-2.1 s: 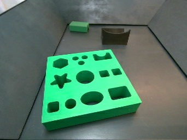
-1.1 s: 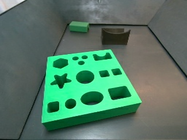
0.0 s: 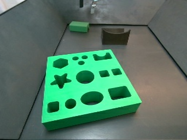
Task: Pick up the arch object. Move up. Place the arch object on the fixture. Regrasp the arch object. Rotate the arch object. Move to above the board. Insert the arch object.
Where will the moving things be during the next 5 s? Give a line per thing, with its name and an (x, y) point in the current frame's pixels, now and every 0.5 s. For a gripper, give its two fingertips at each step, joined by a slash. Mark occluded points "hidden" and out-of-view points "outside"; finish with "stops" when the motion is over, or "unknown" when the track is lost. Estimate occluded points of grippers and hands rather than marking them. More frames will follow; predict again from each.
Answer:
green arch block: (79, 27) (79, 27) (79, 27) (79, 27) (79, 27) (79, 27) (79, 26) (79, 25) (79, 17) (78, 8) (77, 1)
gripper: (92, 13)/(83, 8) (90, 17)/(85, 11) (87, 24)/(87, 18) (84, 29)/(87, 23) (82, 31)/(86, 26) (83, 30)/(85, 27) (84, 30)/(85, 28) (83, 29)/(85, 27) (83, 21)/(85, 18) (83, 11)/(85, 9) outside

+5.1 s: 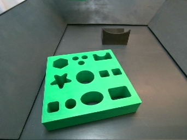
green arch block: (77, 0) (80, 0) (87, 0) (99, 0) (110, 1) (119, 0) (119, 2) (118, 8) (117, 22) (117, 30) (116, 31)
gripper: outside outside outside outside (117, 1)/(109, 2) (123, 1)/(114, 2) (122, 2)/(113, 2) (120, 15)/(112, 15) (119, 30)/(111, 30) (119, 33)/(112, 33) (125, 30)/(108, 30)

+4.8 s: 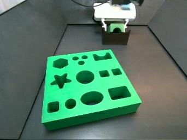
gripper: (124, 34)/(107, 33) (126, 23)/(109, 23) (129, 11)/(110, 11) outside (134, 1)/outside (133, 1)/outside outside outside outside (128, 1)/(108, 0) (125, 16)/(106, 15)

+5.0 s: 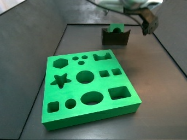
green arch block: (116, 31) hidden hidden hidden (105, 12) (100, 2) hidden hidden hidden (86, 0) (83, 0)
gripper: (125, 16)/(106, 15) (123, 27)/(106, 27) (123, 31)/(107, 32) (117, 30)/(110, 30) (111, 18)/(103, 18) (104, 5)/(96, 5) outside outside outside outside outside

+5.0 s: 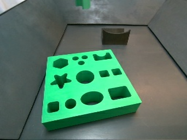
green arch block: (83, 0) (83, 0) (82, 0) (82, 0) (82, 0) (82, 0) (82, 0) (81, 0) (81, 10) (82, 22) (82, 29)
gripper: outside outside outside outside outside outside outside outside (78, 7)/(87, 8) (79, 22)/(87, 22) (80, 30)/(88, 30)

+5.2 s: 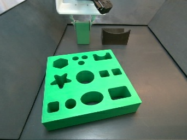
gripper: (80, 30)/(88, 30) (75, 28)/(93, 28) (74, 16)/(93, 15) (73, 15)/(92, 13) (74, 16)/(91, 12) (77, 17)/(88, 12) (80, 17)/(86, 11) (83, 17)/(83, 11) (87, 17)/(80, 12) (89, 16)/(77, 12) (91, 16)/(75, 13)

